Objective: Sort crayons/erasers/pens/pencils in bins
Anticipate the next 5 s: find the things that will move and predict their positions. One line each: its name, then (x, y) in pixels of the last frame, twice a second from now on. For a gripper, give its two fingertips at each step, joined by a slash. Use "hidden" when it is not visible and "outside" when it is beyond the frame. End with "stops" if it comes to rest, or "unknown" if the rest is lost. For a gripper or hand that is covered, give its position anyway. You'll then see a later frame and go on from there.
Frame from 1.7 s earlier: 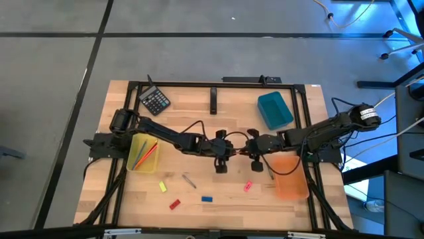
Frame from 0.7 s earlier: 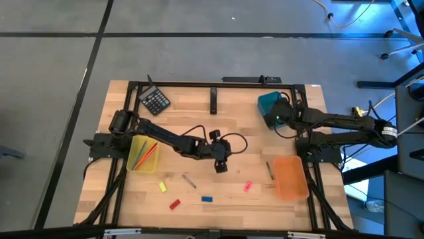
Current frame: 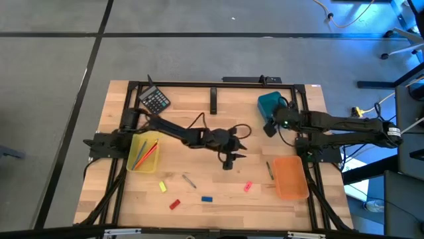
dark olive crayon: (270, 170) (269, 167) (268, 164) (268, 161) (270, 161) (272, 161) (273, 161) (273, 161) (272, 160) (270, 155) (264, 149)
robot's left gripper: (247, 150)/(246, 156) (268, 156)/(266, 162) (269, 160)/(267, 166) (271, 163)/(268, 169) (270, 162)/(269, 165) (268, 162)/(267, 167) (273, 161)/(273, 171) (274, 160)/(275, 170) (270, 157)/(271, 166) (266, 155)/(267, 161) (259, 150)/(260, 151)

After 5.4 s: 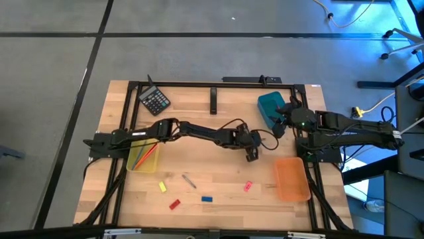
dark olive crayon: (260, 141) hidden hidden (235, 129) (237, 133) (238, 137) (238, 138) (237, 135) (251, 124) hidden hidden
robot's left gripper: (252, 141)/(252, 141) (242, 132)/(242, 132) (234, 129)/(234, 129) (230, 131)/(230, 131) (234, 136)/(234, 136) (235, 137)/(235, 137) (235, 139)/(235, 140) (234, 136)/(235, 140) (228, 131)/(231, 137) (229, 135)/(231, 141) (228, 137)/(230, 142)
robot's right gripper: (269, 117)/(275, 111) (273, 115)/(278, 109) (270, 118)/(275, 112) (252, 131)/(254, 124) (244, 136)/(243, 129) (238, 141)/(237, 132) (234, 137)/(234, 133) (234, 136)/(234, 134) (245, 124)/(245, 123) (265, 115)/(267, 114) (270, 112)/(271, 112)

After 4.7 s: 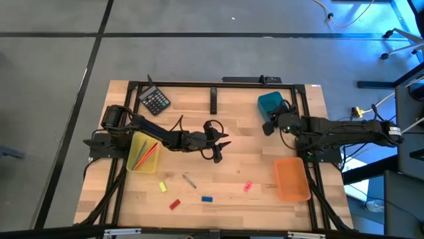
robot's left gripper: (229, 136)/(231, 142) (228, 136)/(230, 142) (228, 138)/(230, 144) (225, 138)/(227, 146) (221, 170)/(220, 178) (196, 180)/(194, 188) (189, 177)/(187, 186) (183, 176)/(182, 182) (189, 172)/(189, 174) (208, 158)/(208, 158) (221, 148)/(221, 149)
robot's right gripper: (268, 112)/(269, 112) (271, 114)/(272, 113) (273, 113)/(278, 110) (259, 119)/(266, 112) (247, 145)/(248, 135) (240, 150)/(240, 139) (239, 150)/(240, 139) stops

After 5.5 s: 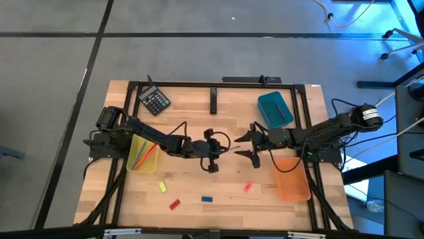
gray crayon: (232, 149) (238, 142) (244, 135) hidden hidden hidden (271, 119) stops
robot's left gripper: (228, 150)/(228, 150) (228, 149)/(228, 150) (225, 143)/(226, 148) (224, 143)/(225, 148) (225, 143)/(227, 149) (228, 148)/(229, 155) (212, 178)/(211, 185) (219, 175)/(217, 182) (222, 165)/(222, 172) stops
robot's right gripper: (234, 152)/(234, 142) (234, 147)/(234, 146) (241, 134)/(241, 132) (267, 109)/(269, 108) (273, 107)/(276, 106) (258, 118)/(264, 110) (243, 145)/(244, 135) (255, 183)/(249, 174) (252, 190)/(245, 182) (247, 185)/(245, 183) (245, 165)/(245, 165)

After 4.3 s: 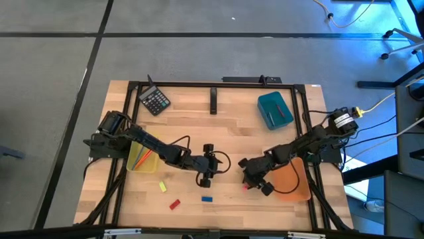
pink eraser: (247, 185) (246, 182) (246, 181) (246, 181) (248, 175) (251, 165) (262, 163) (280, 167) (290, 173) hidden hidden
robot's left gripper: (223, 164)/(222, 171) (223, 163)/(223, 170) (223, 160)/(223, 168) (224, 156)/(224, 164) (224, 153)/(225, 160) (224, 153)/(225, 160) (231, 153)/(232, 161) stops
robot's right gripper: (249, 188)/(244, 183) (244, 175)/(244, 174) (246, 171)/(245, 169) (250, 183)/(246, 176) (247, 179)/(245, 176) (249, 165)/(249, 163) (262, 157)/(261, 155) (281, 162)/(282, 160) (292, 175)/(293, 173) (289, 175)/(290, 168) (263, 173)/(264, 165)

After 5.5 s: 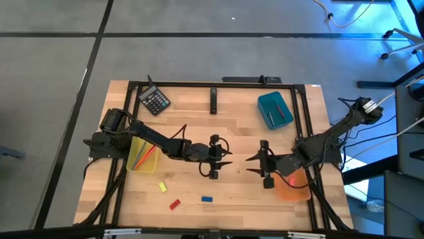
robot's left gripper: (232, 154)/(232, 162) (232, 149)/(233, 156) (228, 145)/(229, 152) (219, 141)/(221, 148) (208, 144)/(210, 151) (194, 164)/(197, 171) (200, 183)/(200, 190) (206, 193)/(205, 201) (213, 200)/(212, 208) (209, 196)/(208, 202) (207, 194)/(207, 197)
robot's right gripper: (247, 169)/(246, 161) (238, 166)/(238, 158) (230, 161)/(230, 153) (252, 151)/(253, 143) (225, 162)/(224, 154) (248, 168)/(247, 160) (225, 177)/(224, 168) (244, 178)/(244, 170) (235, 186)/(233, 178) (245, 189)/(245, 181) (234, 185)/(233, 177)

